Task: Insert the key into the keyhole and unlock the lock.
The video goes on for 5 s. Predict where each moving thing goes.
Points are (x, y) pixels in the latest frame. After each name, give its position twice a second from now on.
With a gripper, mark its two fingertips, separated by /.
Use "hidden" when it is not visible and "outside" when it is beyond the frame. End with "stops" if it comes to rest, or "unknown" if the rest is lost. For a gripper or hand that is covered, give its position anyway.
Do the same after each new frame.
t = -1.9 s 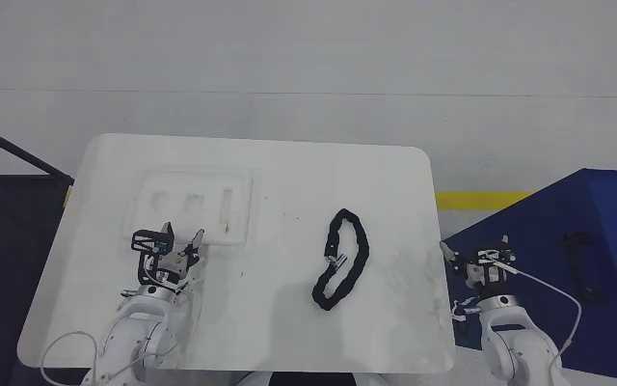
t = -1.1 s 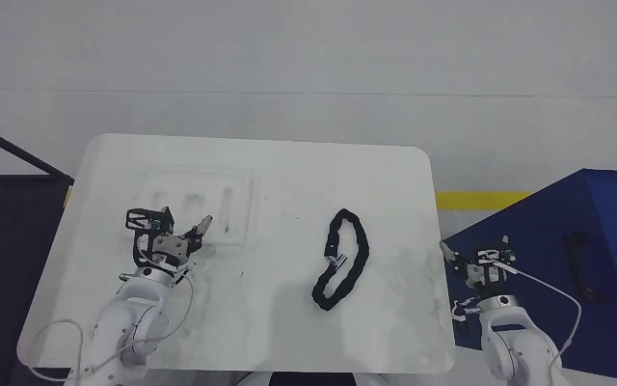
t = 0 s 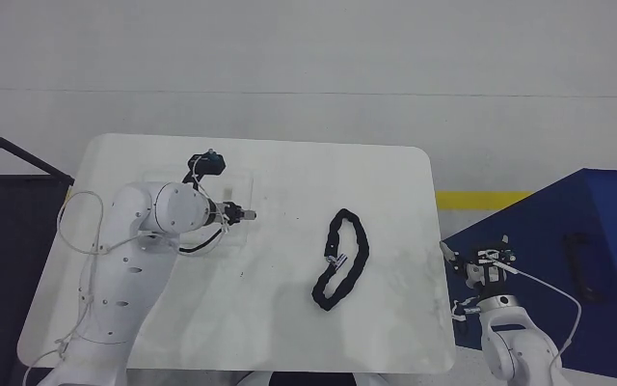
small silver key: (227, 228) (227, 228) (227, 228) (227, 228) (227, 228) (225, 228) (223, 226) (199, 224) (182, 231) (176, 234) (176, 234)
robot's left gripper: (203, 213)/(257, 215) (205, 215)/(257, 219) (205, 220)/(242, 224) (218, 223)/(240, 225) (222, 221)/(233, 222) (225, 225)/(226, 225) (222, 222)/(222, 222) (195, 213)/(196, 213) (170, 228)/(170, 228) stops

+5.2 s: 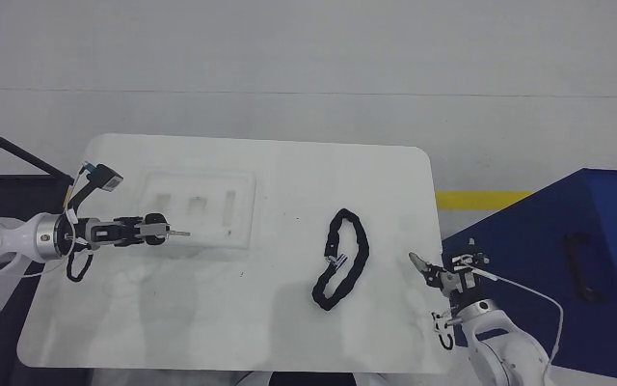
black chain lock: (342, 260) (342, 260) (342, 260) (342, 260) (342, 260) (342, 260) (342, 260) (342, 260) (341, 259) (337, 258) (325, 266)
robot's right gripper: (408, 257)/(465, 241) (393, 259)/(453, 244) (346, 270)/(402, 255) (331, 286)/(384, 267) (296, 282)/(345, 285) (298, 266)/(347, 282) (295, 261)/(343, 277) (296, 263)/(338, 275) (301, 262)/(336, 273) (320, 268)/(322, 268) (312, 274)/(313, 274)

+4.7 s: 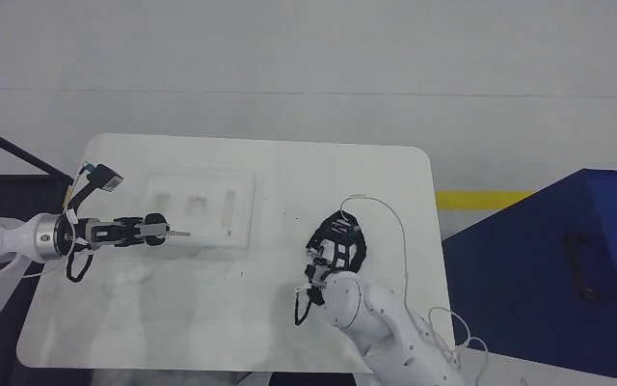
small silver key: (176, 234) (176, 234) (176, 234) (176, 234) (176, 234) (176, 234) (176, 234) (179, 229) (182, 222) (185, 215) (191, 220)
black chain lock: (335, 258) (318, 272) (275, 289) (272, 274) (262, 262) (244, 282) (241, 281) (244, 274) (249, 267) (254, 259) (253, 260)
robot's left gripper: (170, 228)/(170, 228) (170, 228)/(170, 228) (170, 228)/(170, 228) (170, 228)/(170, 228) (170, 228)/(170, 228) (170, 228)/(170, 228) (170, 228)/(170, 228) (170, 228)/(170, 228) (174, 221)/(174, 221) (177, 213)/(177, 213) (183, 212)/(183, 212)
robot's right gripper: (314, 266)/(315, 267) (313, 275)/(314, 276) (284, 276)/(285, 276) (282, 266)/(283, 265) (263, 252)/(264, 249) (238, 259)/(237, 258) (234, 250)/(233, 249) (234, 250)/(233, 249) (240, 239)/(239, 239) (245, 235)/(244, 235) (242, 243)/(242, 242)

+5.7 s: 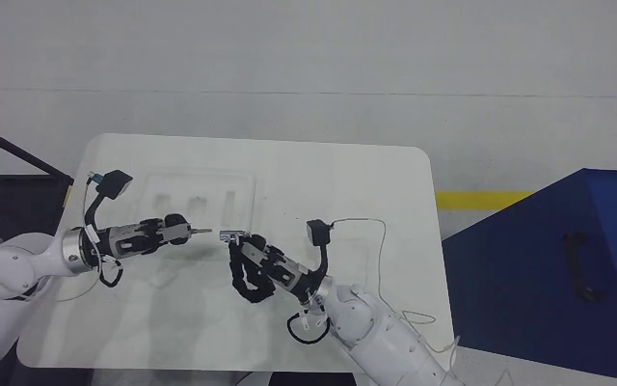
small silver key: (199, 231) (201, 234) (203, 237) (203, 236) (201, 236) (202, 237) (199, 238) (194, 238) (196, 237) (198, 241) (195, 243)
robot's right gripper: (241, 245)/(241, 244) (237, 247)/(237, 246) (237, 247)/(237, 246) (235, 246)/(235, 246) (236, 246)/(236, 246) (234, 249)/(234, 249) (233, 250)/(233, 249) (231, 251)/(231, 250) (234, 249)/(234, 248) (232, 252)/(232, 251) (231, 252)/(231, 251)

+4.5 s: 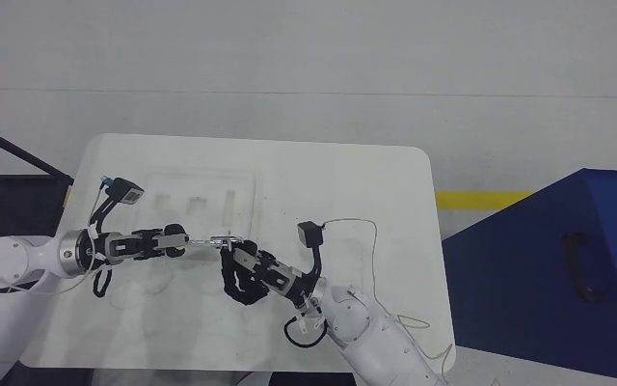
small silver key: (198, 241) (195, 243) (191, 245) (191, 247) (196, 251) (200, 252) (204, 250) (204, 247) (205, 247) (209, 246) (213, 245)
robot's left gripper: (190, 239)/(190, 239) (191, 238)/(191, 238) (189, 239)/(189, 239) (182, 246)/(182, 246) (188, 251)/(188, 251) (193, 250)/(193, 250) (197, 247)/(196, 247) (196, 245)/(196, 245) (196, 245)/(196, 245) (204, 236)/(204, 237) (204, 243)/(204, 243)
robot's right gripper: (232, 252)/(232, 251) (230, 252)/(231, 252) (230, 254)/(230, 253) (226, 262)/(226, 261) (226, 262)/(226, 262) (226, 263)/(226, 263) (226, 261)/(226, 261) (226, 261)/(226, 261) (226, 261)/(226, 261) (237, 252)/(237, 252) (239, 255)/(239, 255)

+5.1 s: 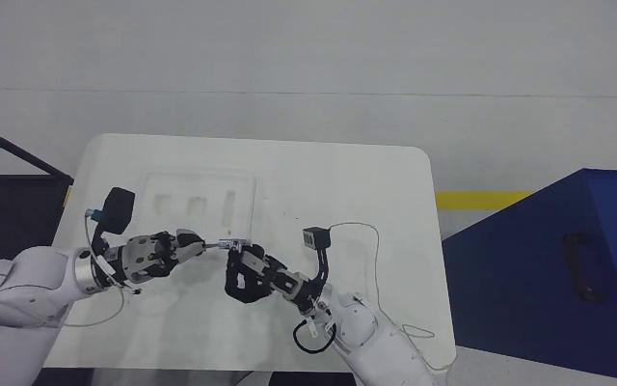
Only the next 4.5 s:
small silver key: (214, 245) (219, 243) (224, 241) (226, 243) (229, 247) (243, 239) (266, 222) (278, 219) (284, 226) (289, 234)
black chain lock: (247, 271) (249, 271) (251, 270) (252, 271) (252, 271) (261, 265) (274, 254) (282, 252) (287, 256) (291, 261)
robot's left gripper: (206, 242)/(206, 243) (215, 251)/(215, 252) (216, 247)/(217, 247) (220, 252)/(220, 252) (220, 250)/(220, 250) (173, 221)/(209, 260) (128, 203)/(184, 260) stops
robot's right gripper: (239, 256)/(239, 255) (239, 256)/(239, 255) (243, 252)/(243, 251) (247, 251)/(246, 251) (246, 255)/(246, 255) (260, 244)/(260, 244) (277, 237)/(277, 236) (294, 236)/(295, 235) (300, 239)/(301, 237) (303, 240)/(304, 239)

